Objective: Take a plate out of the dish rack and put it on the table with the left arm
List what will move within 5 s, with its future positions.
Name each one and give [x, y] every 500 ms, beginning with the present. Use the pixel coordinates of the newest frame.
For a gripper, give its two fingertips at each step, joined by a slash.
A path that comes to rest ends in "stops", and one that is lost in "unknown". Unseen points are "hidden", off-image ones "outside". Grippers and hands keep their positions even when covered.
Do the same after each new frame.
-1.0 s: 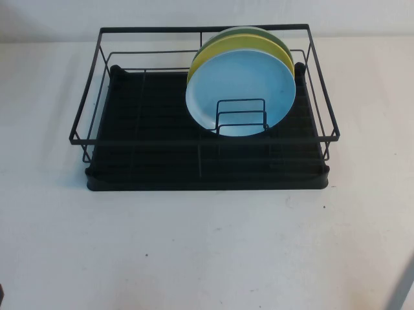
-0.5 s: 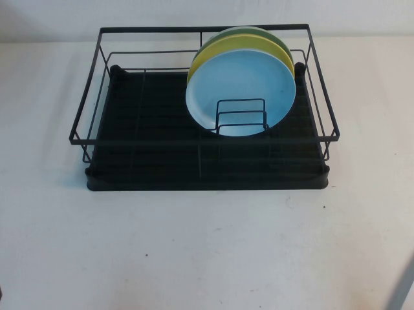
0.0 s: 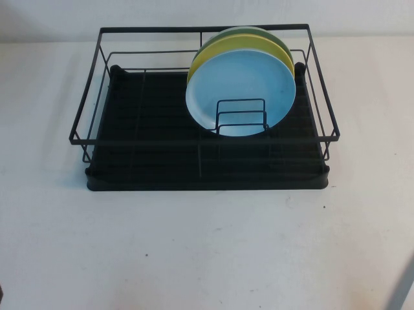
light blue plate: [241, 92] [241, 92] [241, 92] [241, 92] [241, 92] [241, 92] [241, 92] [241, 92] [250, 26] [238, 90] [220, 186]
robot's left gripper: outside outside outside outside [155, 40]/[161, 51] [213, 42]/[223, 67] [236, 39]/[246, 63] [241, 56]/[249, 71] outside outside [186, 169]/[190, 171]

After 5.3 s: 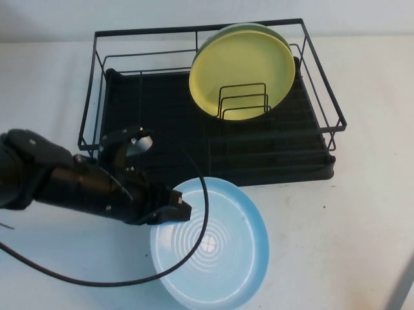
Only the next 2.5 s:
robot's left gripper: [187, 213]/[191, 213] [188, 208]/[197, 211] [141, 156]/[160, 165] [127, 170]/[127, 170] [32, 240]/[32, 240] outside

